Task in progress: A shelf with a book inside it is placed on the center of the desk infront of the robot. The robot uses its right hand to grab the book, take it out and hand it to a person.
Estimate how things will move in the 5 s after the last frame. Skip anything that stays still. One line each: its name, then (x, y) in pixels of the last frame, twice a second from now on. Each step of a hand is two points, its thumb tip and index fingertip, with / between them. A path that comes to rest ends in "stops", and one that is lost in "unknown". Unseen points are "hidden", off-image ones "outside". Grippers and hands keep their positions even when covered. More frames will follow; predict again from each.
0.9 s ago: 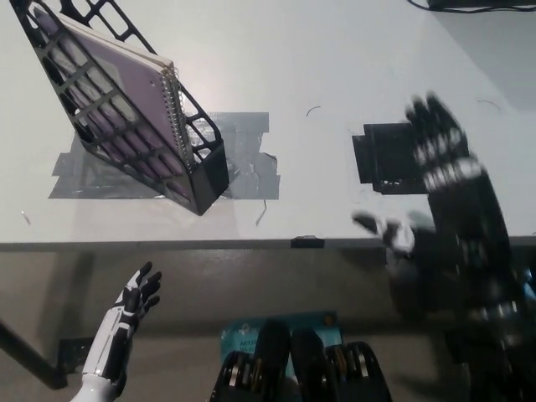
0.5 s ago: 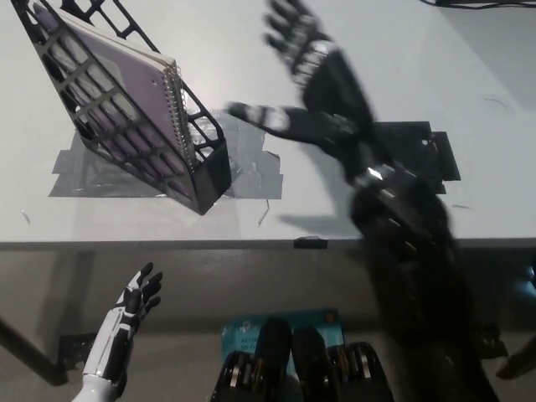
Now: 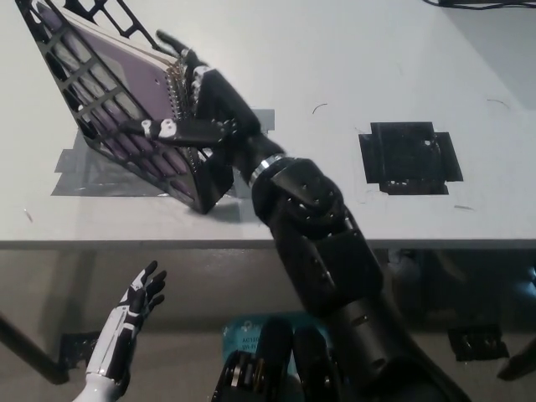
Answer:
purple spiral notebook: (122, 101) (122, 101) (122, 101) (122, 101) (131, 99) (145, 87) (168, 42) (205, 6) (264, 0) (342, 18) (345, 127)
left robot hand: (155, 262)/(165, 272) (158, 259)/(167, 269) (159, 257)/(168, 267) (160, 255)/(170, 265) (161, 246)/(171, 256) (161, 244)/(171, 254) (162, 242)/(172, 252) (164, 241)/(174, 251) (166, 240)/(176, 250) stops
right robot hand: (120, 126)/(158, 33) (110, 131)/(149, 51) (104, 133)/(142, 60) (106, 137)/(142, 64) (122, 135)/(157, 72) (138, 107)/(178, 58) (165, 47)/(208, 21) (218, 6)/(255, 0) (322, 0)/(339, 0) (398, 23)/(402, 8) (369, 131)/(374, 117)
human hand: outside outside outside outside outside outside outside outside (255, 0)/(282, 39) (260, 13)/(281, 75) (260, 21)/(281, 90)

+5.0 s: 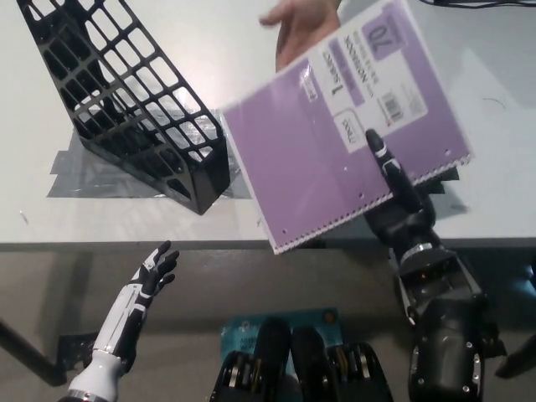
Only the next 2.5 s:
purple spiral notebook: (345, 127) (343, 114) (369, 58) hidden hidden hidden
left robot hand: (169, 242)/(178, 252) (169, 243)/(178, 253) (170, 243)/(178, 253) (170, 243)/(178, 253) (168, 249)/(177, 259) (165, 258)/(174, 268)
right robot hand: (369, 131)/(374, 117) (375, 115)/(380, 103) (405, 67)/(408, 54) (442, 104)/(446, 59) (439, 195)/(474, 112) (398, 276)/(448, 186)
human hand: (260, 21)/(281, 90) (319, 39)/(300, 76) outside outside outside outside

